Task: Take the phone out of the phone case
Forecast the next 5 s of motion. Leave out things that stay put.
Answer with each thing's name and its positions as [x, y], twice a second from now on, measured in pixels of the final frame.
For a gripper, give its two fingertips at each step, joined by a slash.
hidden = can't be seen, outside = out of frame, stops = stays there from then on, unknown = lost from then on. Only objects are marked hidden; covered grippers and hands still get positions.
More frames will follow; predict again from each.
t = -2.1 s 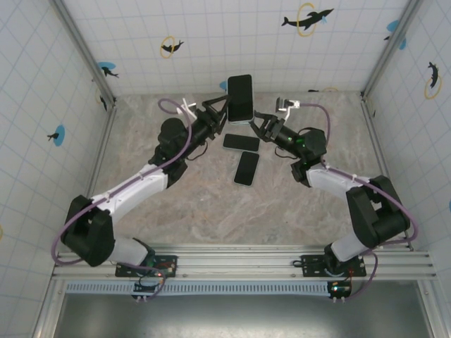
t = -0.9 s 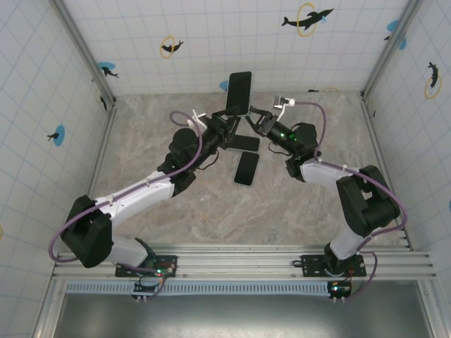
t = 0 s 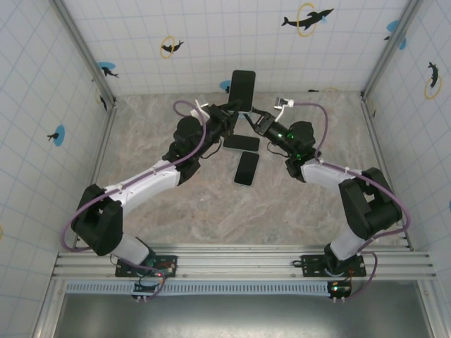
black phone: [242, 91] [208, 112] [181, 135] [169, 151] [165, 153] stops
light blue phone case: [241, 95] [236, 106] [225, 119] [208, 129] [199, 134] [195, 140] [193, 145] [189, 149] [184, 153] stops
left gripper: [241, 102]/[239, 107] [207, 123]/[206, 127] [180, 145]/[179, 149] [168, 160]/[167, 164] [164, 161]/[164, 165] [162, 160]/[162, 164] [163, 157]/[162, 162] [161, 154]/[160, 162] [158, 154]/[156, 163] [157, 154]/[156, 162] [160, 151]/[158, 158]
right gripper: [250, 108]/[244, 114] [240, 119]/[238, 122] [226, 129]/[226, 132] [209, 137]/[209, 140] [201, 142]/[201, 144] [197, 147]/[197, 149] [194, 151]/[194, 154] [189, 154]/[189, 157] [186, 159]/[186, 162] [183, 156]/[185, 160] [191, 147]/[192, 152]

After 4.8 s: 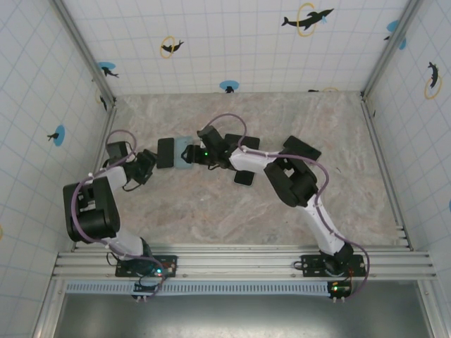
black phone: [241, 143] [241, 143] [241, 143] [241, 143] [241, 142] [242, 141] [243, 140] [243, 138] [247, 135] [251, 134] [253, 138]
light blue phone case: [241, 143] [241, 143] [241, 143] [241, 143] [241, 142] [242, 141] [243, 140] [243, 138] [247, 135] [251, 134] [253, 138]
left gripper: [156, 154]/[155, 161] [167, 151]/[165, 157] [178, 155]/[175, 158] [178, 156]/[176, 159] [179, 157]/[176, 160] [180, 157]/[177, 161] [181, 158]/[179, 161] [182, 155]/[180, 159] [183, 150]/[181, 154] [190, 142]/[188, 146] [204, 133]/[203, 137]
right gripper: [182, 154]/[184, 159] [210, 141]/[213, 148] [242, 135]/[246, 147] [242, 137]/[243, 150] [242, 138]/[241, 151] [244, 136]/[243, 151] [248, 135]/[245, 150] [249, 134]/[246, 149] [251, 133]/[249, 146] [255, 131]/[255, 144] [256, 130]/[260, 144]

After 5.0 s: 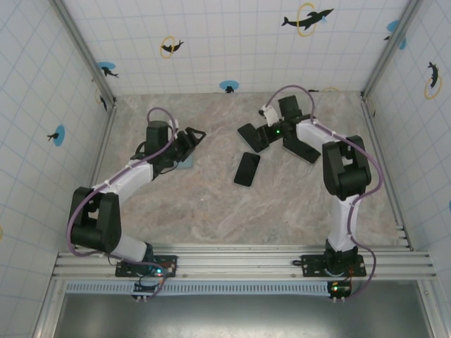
black phone: [253, 138] [254, 138] [254, 137] [254, 137] [256, 137] [267, 138] [262, 137] [248, 138] [246, 139] [246, 138] [247, 127]
light blue phone case: [253, 138] [254, 138] [254, 137] [254, 137] [256, 137] [267, 138] [262, 137] [248, 139] [246, 140] [246, 138] [247, 128]
left gripper: [205, 132]/[204, 137] [205, 132]/[204, 137] [205, 132]/[204, 137] [205, 132]/[204, 137] [206, 134]/[204, 138] [207, 132]/[206, 136] [218, 126]/[217, 130] [243, 124]/[240, 130] [242, 125]/[240, 130] [242, 126]/[240, 131] [240, 117]/[238, 122]
right gripper: [256, 130]/[260, 144] [252, 132]/[257, 146] [248, 133]/[255, 148] [249, 134]/[255, 149] [252, 135]/[257, 149] [262, 136]/[264, 147] [257, 137]/[256, 144] [244, 140]/[243, 146] [241, 141]/[239, 146] [242, 140]/[241, 146] [252, 139]/[248, 144]

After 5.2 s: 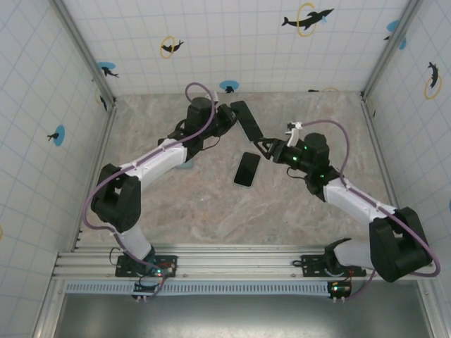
black phone: [247, 121] [247, 105] [251, 104] [253, 104] [254, 102] [254, 103] [254, 104] [246, 105] [236, 110] [236, 118] [235, 117]
light blue phone case: [247, 121] [247, 105] [251, 104] [252, 104] [253, 103] [253, 104] [253, 105] [246, 105] [236, 110] [236, 118] [235, 117]
left gripper: [238, 111]/[237, 116] [237, 98]/[235, 103] [240, 97]/[239, 102] [242, 97]/[241, 102] [244, 96]/[242, 101] [244, 96]/[242, 101] [243, 97]/[242, 102] [237, 95]/[236, 100] [231, 98]/[230, 102] [233, 106]/[232, 109] [233, 105]/[231, 109]
right gripper: [257, 139]/[253, 142] [254, 130]/[254, 134] [257, 125]/[255, 129] [257, 122]/[255, 125] [256, 121]/[254, 124] [256, 123]/[254, 126] [257, 126]/[254, 129] [261, 127]/[258, 132] [259, 131]/[255, 139] [250, 134]/[246, 144] [248, 136]/[243, 144]

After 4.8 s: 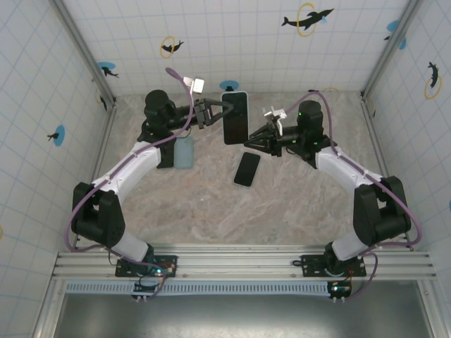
black phone: [235, 118] [234, 116] [235, 119] [237, 123] [239, 126] [242, 125] [239, 117] stops
light blue phone case: [235, 118] [234, 116] [235, 119] [237, 123] [239, 126] [242, 125] [239, 117] stops
left gripper: [233, 106]/[232, 109] [232, 104]/[230, 108] [235, 106]/[233, 110] [237, 109]/[236, 112] [240, 111]/[239, 115] [242, 109]/[240, 114] [236, 101]/[234, 106] [234, 101]/[232, 105] stops
right gripper: [249, 137]/[244, 144] [248, 134]/[242, 143] [247, 139]/[241, 147] [250, 132]/[245, 140] [254, 125]/[249, 134] [257, 124]/[252, 133] [258, 124]/[254, 134] [256, 125]/[254, 132] [254, 126]/[252, 134] stops

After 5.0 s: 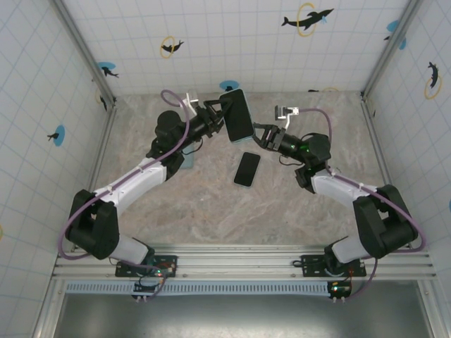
black phone: [237, 115] [243, 108] [247, 103] [247, 102] [246, 101] [239, 104] [222, 115] [216, 125] [212, 135] [209, 144] [208, 149]
light blue phone case: [237, 116] [243, 110] [247, 105] [247, 105] [246, 104] [248, 106] [253, 111] [249, 119] [243, 129] [236, 138] [235, 141]
left gripper: [232, 100]/[230, 105] [231, 104]/[231, 108] [246, 120]/[246, 125] [246, 116]/[245, 122] [246, 113]/[245, 119] [239, 116]/[237, 121] [221, 127]/[220, 132] [215, 136]/[214, 141] [211, 144]/[210, 148] [208, 152]/[207, 156] [208, 155]/[207, 161]
right gripper: [252, 125]/[252, 137] [257, 120]/[254, 131] [259, 115]/[254, 125] [258, 115]/[253, 124] [257, 115]/[252, 124] [256, 117]/[252, 124] [256, 120]/[254, 124] [251, 128]/[250, 131] [245, 137]/[244, 140] [239, 145]/[238, 148] [237, 147]/[237, 150]

